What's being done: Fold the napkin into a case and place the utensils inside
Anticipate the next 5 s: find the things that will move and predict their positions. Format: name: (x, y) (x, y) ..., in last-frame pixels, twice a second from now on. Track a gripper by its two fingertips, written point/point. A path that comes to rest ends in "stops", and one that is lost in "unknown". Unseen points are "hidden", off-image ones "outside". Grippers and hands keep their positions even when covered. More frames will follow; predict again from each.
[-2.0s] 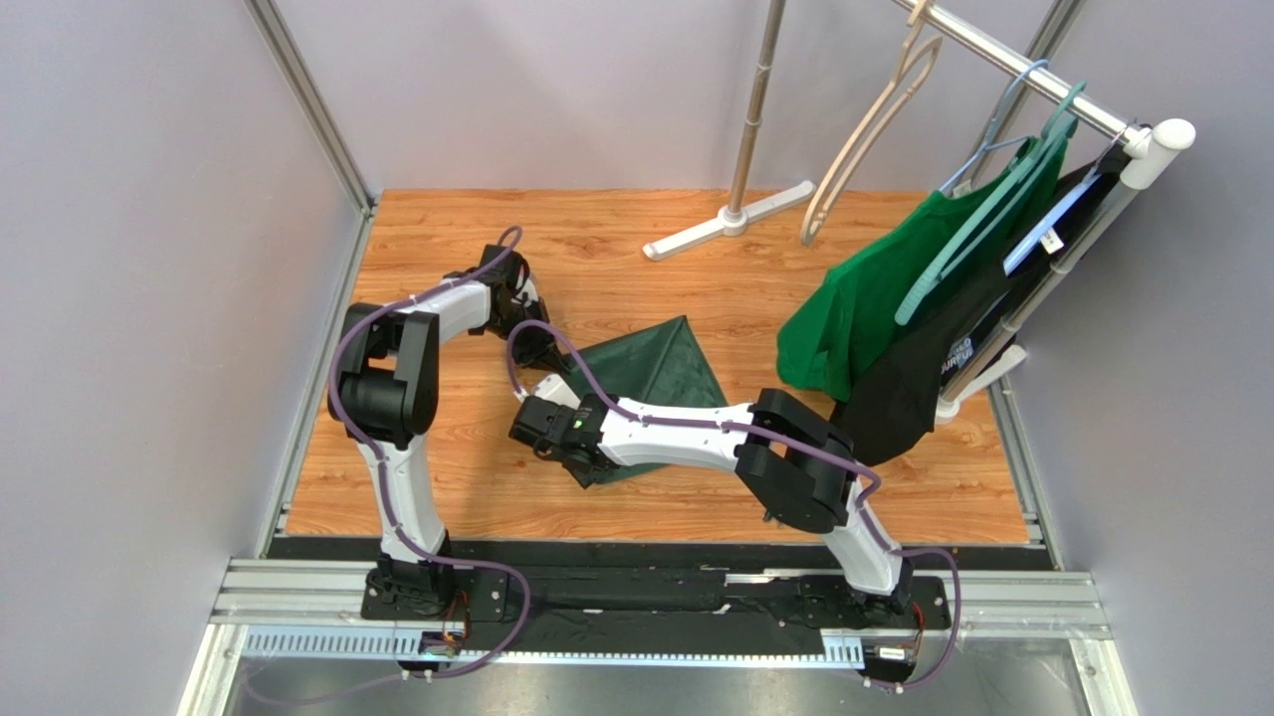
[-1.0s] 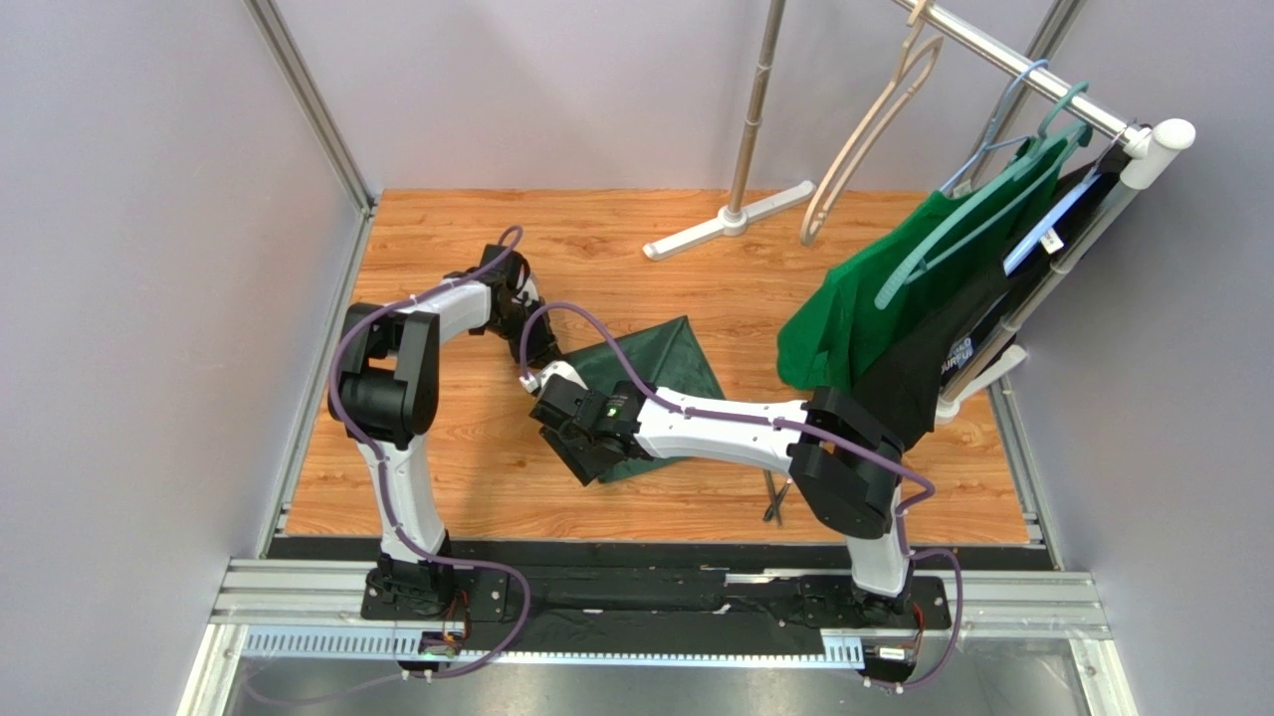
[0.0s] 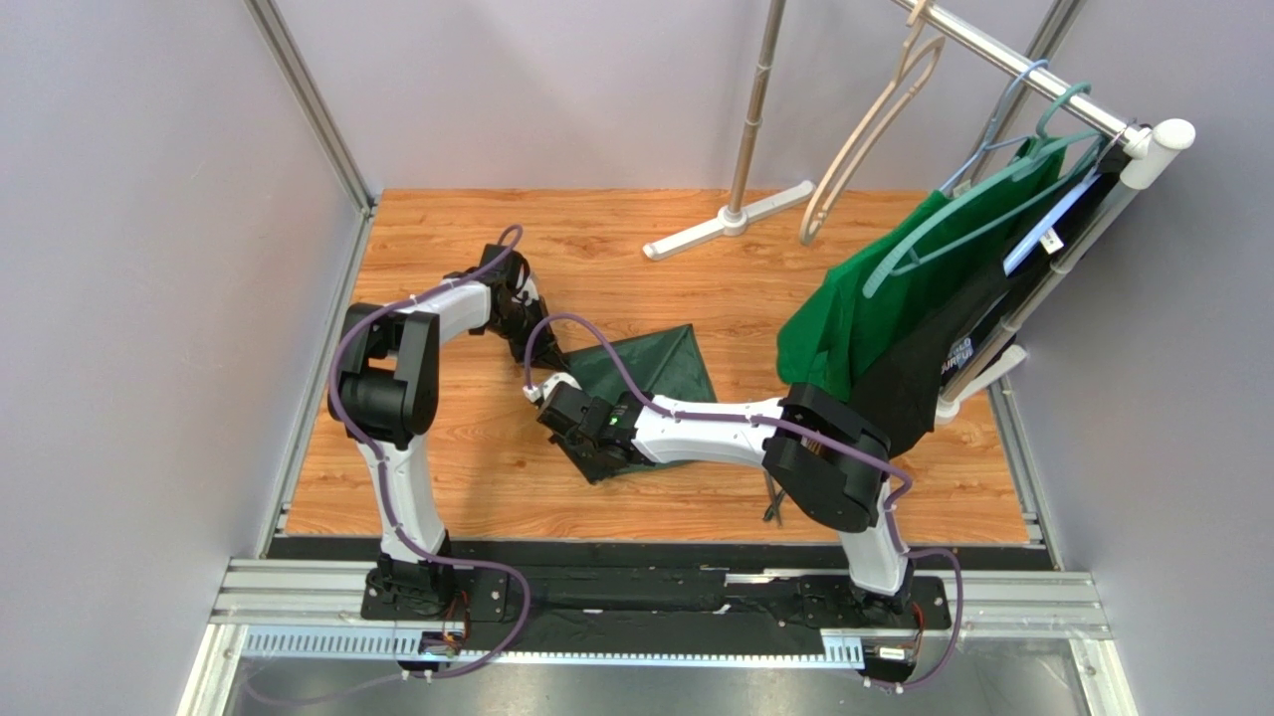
dark green napkin: (635, 400) (617, 412) (409, 433) (489, 443) (522, 432) (529, 424) (529, 424) (529, 424) (541, 425) (584, 430) (593, 432)
robot's left gripper: (569, 368)/(569, 368) (540, 359)/(540, 359) (400, 326)/(400, 326) (533, 358)/(533, 358) (573, 356)/(574, 355) (562, 310)/(586, 301) (598, 382)/(598, 382) (584, 383)/(584, 383) (616, 441)/(616, 441) (662, 410)/(671, 408) (515, 377)/(521, 373)
robot's right gripper: (595, 467)/(595, 467) (565, 474)/(565, 474) (403, 454)/(403, 454) (555, 470)/(555, 470) (592, 463)/(594, 463) (629, 454)/(657, 448) (629, 435)/(631, 435) (616, 458)/(616, 458) (669, 436)/(669, 436) (702, 424)/(704, 424) (648, 426)/(650, 426)

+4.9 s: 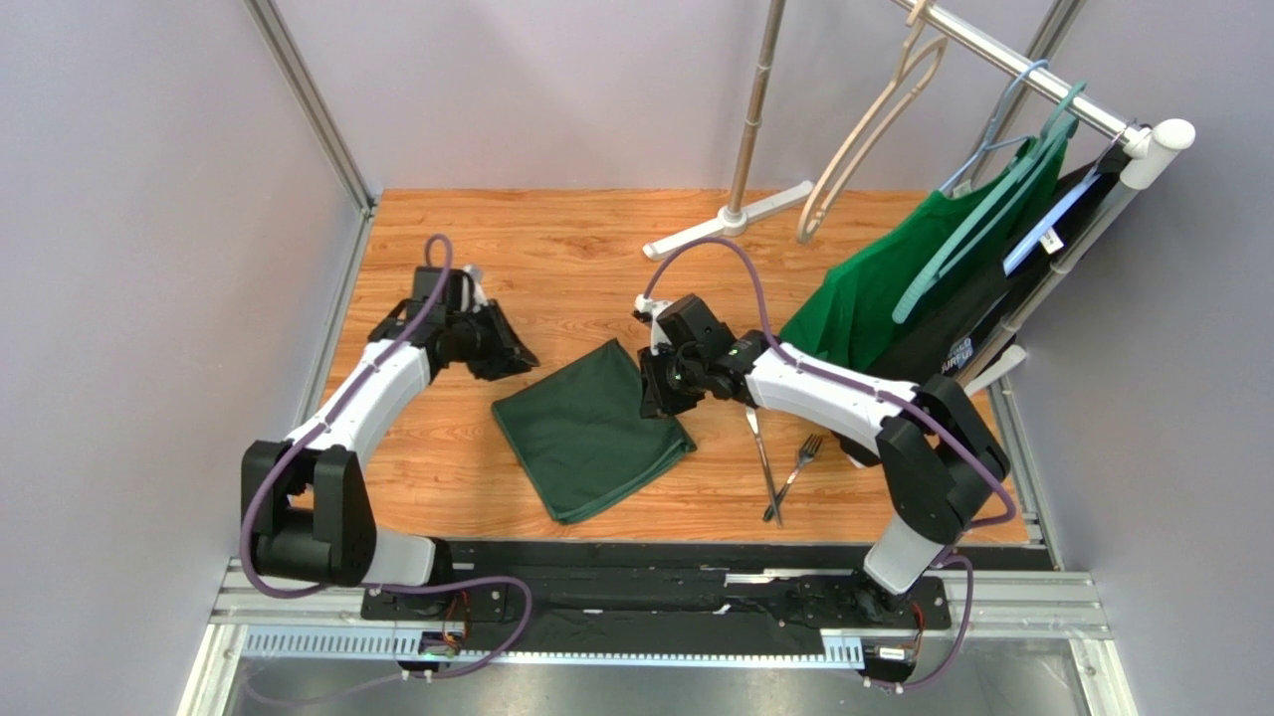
robot's left gripper: (533, 367)/(539, 363) (512, 384)/(515, 382) (592, 347)/(592, 347) (618, 346)/(618, 346) (614, 338)/(618, 336) (478, 356)/(490, 346) (479, 388)/(490, 378) (487, 408)/(500, 394) (497, 415)/(509, 401) (525, 442)/(538, 426) (547, 455)/(563, 433)
robot's right gripper: (646, 412)/(649, 411) (671, 447)/(672, 447) (677, 442)/(681, 441) (692, 448)/(692, 448) (701, 440)/(702, 440) (561, 425)/(595, 397) (564, 473)/(590, 444) (561, 467)/(572, 456) stops

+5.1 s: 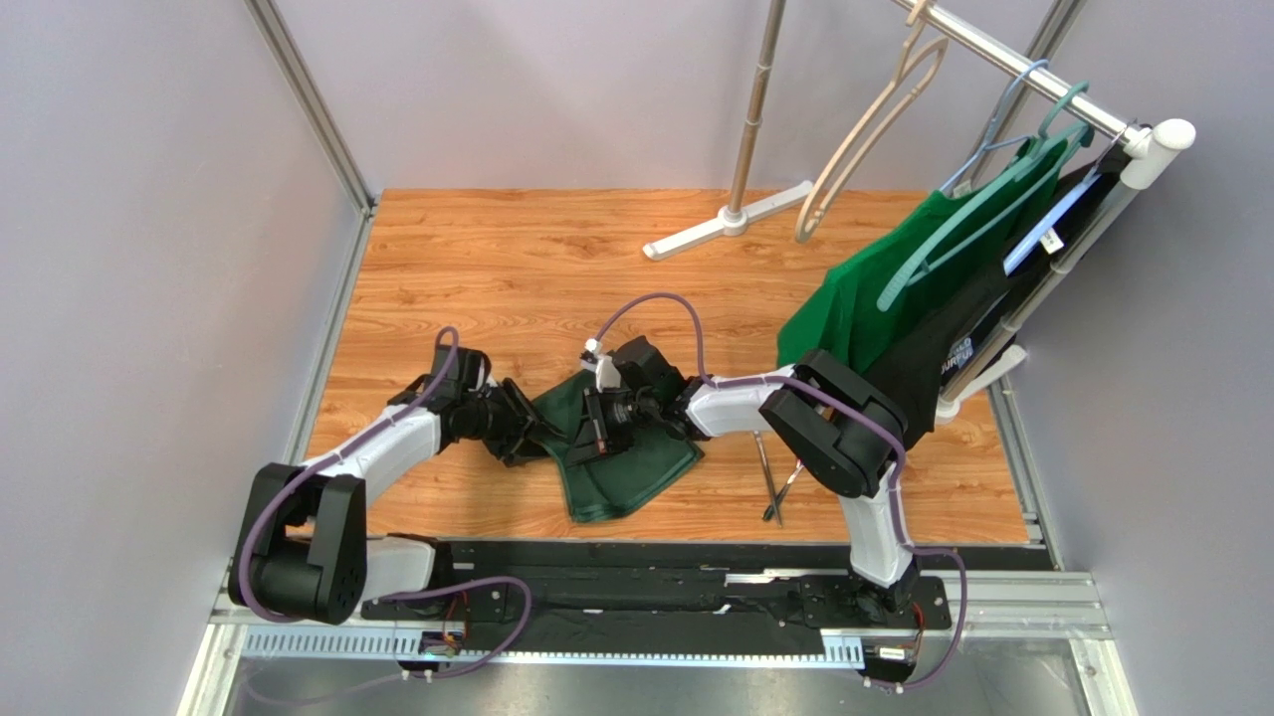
robot's left gripper: (549, 452)/(562, 435) (562, 439)/(562, 439) (565, 434)/(565, 434) (586, 424)/(586, 424) (595, 425)/(595, 425) (600, 424)/(600, 424) stops
robot's right gripper: (566, 462)/(566, 462) (571, 465)/(582, 465) (594, 428)/(596, 428) (597, 434)/(597, 434) (613, 429)/(613, 429) (622, 433)/(622, 433) (621, 433)/(621, 433) (621, 433)/(621, 433) (604, 472)/(629, 448) (600, 507)/(620, 463) (609, 471)/(628, 449)

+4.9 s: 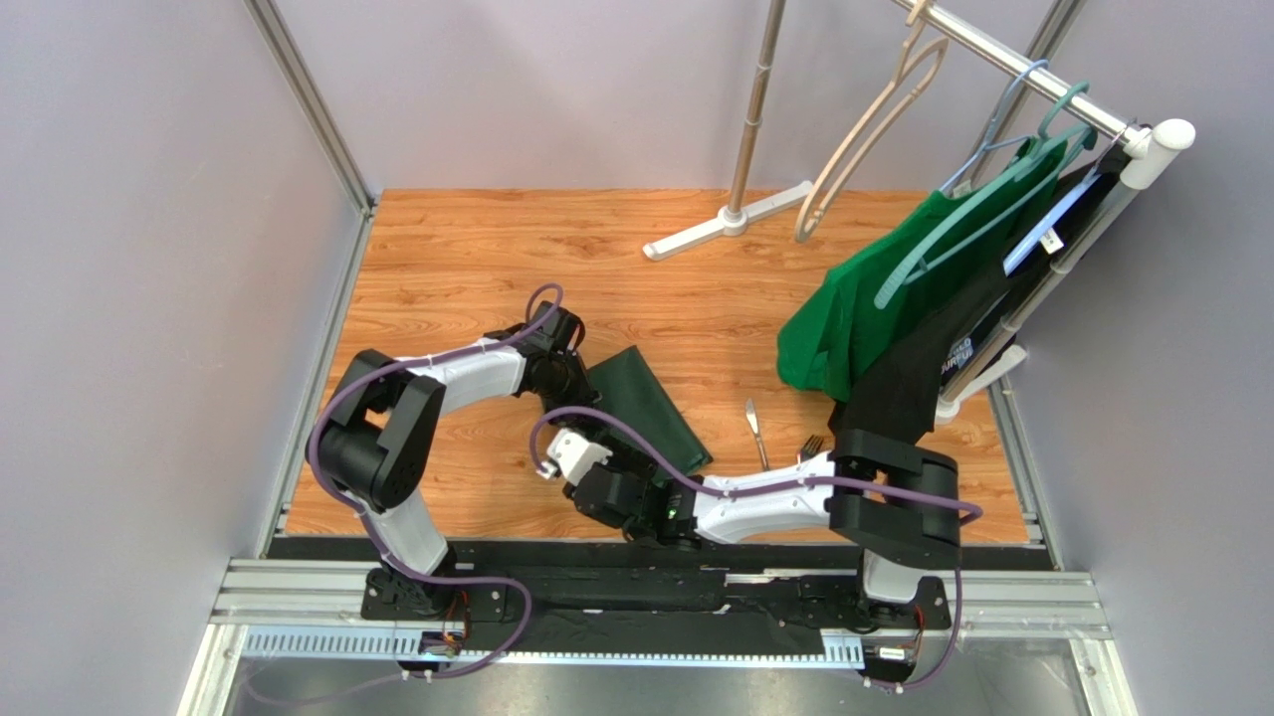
dark green napkin: (635, 426) (641, 426) (645, 428) (650, 431) (651, 432) (651, 432) (657, 443) stops
robot's left gripper: (607, 424)/(607, 424) (608, 422)/(608, 422) (616, 420)/(616, 420) (631, 425)/(631, 425) (632, 423)/(632, 423) (634, 422)/(634, 422) (623, 421)/(637, 417) (593, 397)/(602, 397) (558, 413)/(576, 414) (578, 421)/(590, 422) (604, 399)/(604, 399)
robot's right gripper: (605, 475)/(621, 450) (647, 487)/(683, 470) (651, 436)/(665, 433) (648, 451)/(664, 447) (624, 472)/(650, 454) (643, 463)/(646, 462) (655, 480)/(655, 480) stops

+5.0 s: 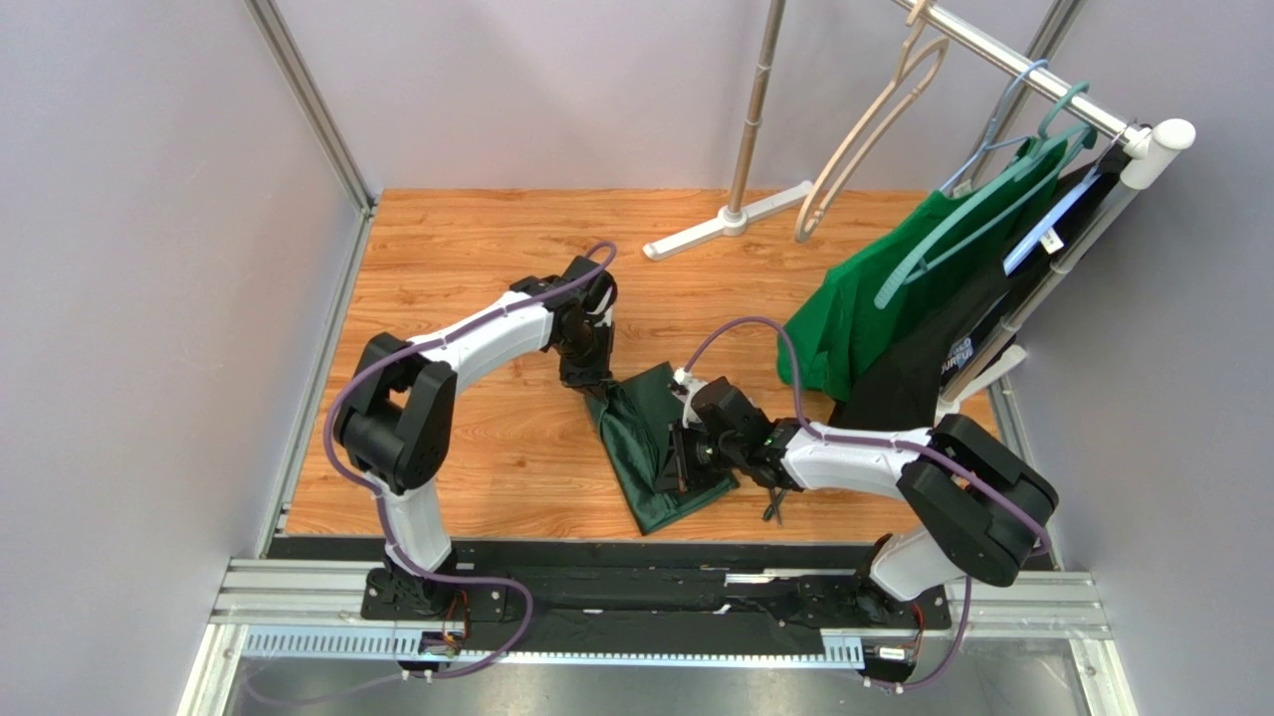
robot's right gripper: (656, 488)/(656, 488) (660, 493)/(660, 493) (664, 502)/(687, 497) (666, 505)/(677, 502) (664, 493)/(675, 491) (646, 490)/(664, 483) (655, 491)/(659, 490) (665, 482)/(665, 482) (676, 487)/(676, 487) (668, 480)/(683, 473) (667, 487)/(667, 487)

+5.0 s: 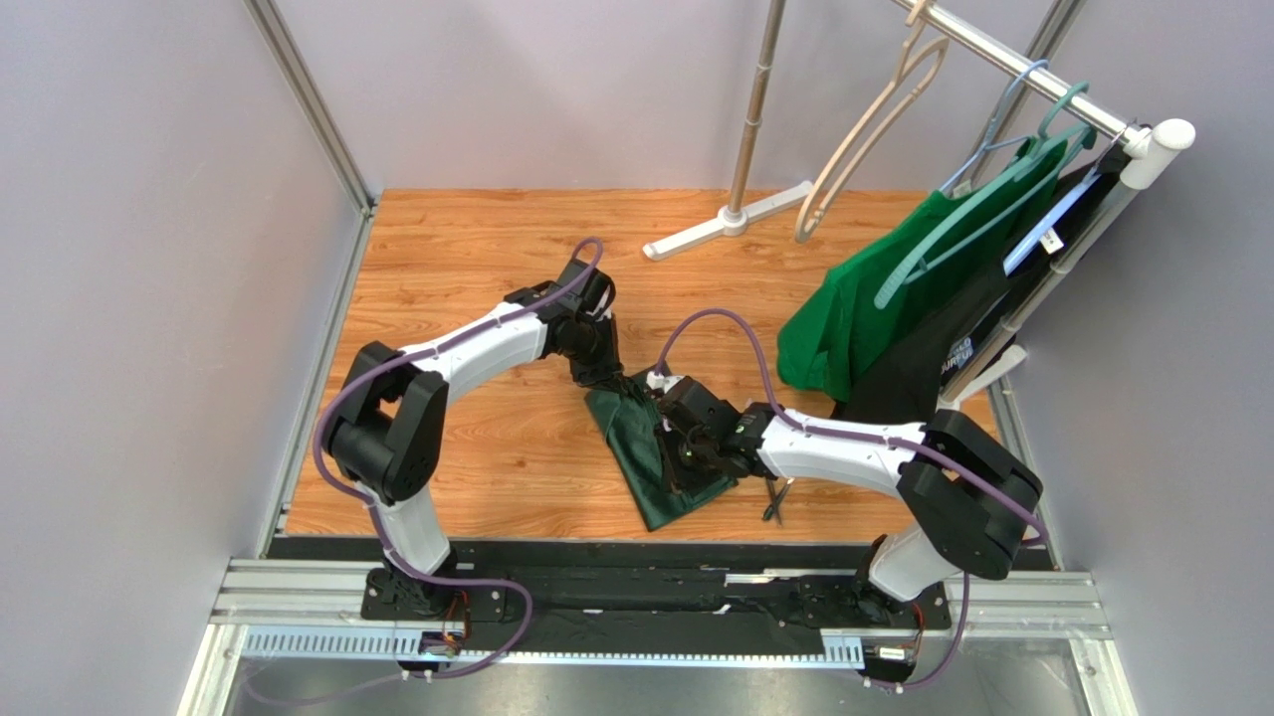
robot's left gripper: (626, 390)/(626, 390) (638, 390)/(638, 390) (633, 383)/(638, 383) (661, 415)/(661, 415) (660, 442)/(660, 442) (655, 420)/(668, 418) (671, 405)/(689, 398) (666, 406)/(702, 393) (664, 405)/(701, 395) (668, 408)/(691, 404) (647, 384)/(685, 380)
robot's right gripper: (664, 488)/(664, 488) (669, 494)/(669, 494) (683, 491)/(683, 491) (702, 437)/(736, 432) (710, 466)/(738, 462) (715, 470)/(720, 470) (709, 465)/(709, 464) (701, 466)/(701, 466) (700, 468)/(700, 468) (693, 462)/(693, 462) (677, 436)/(708, 433)

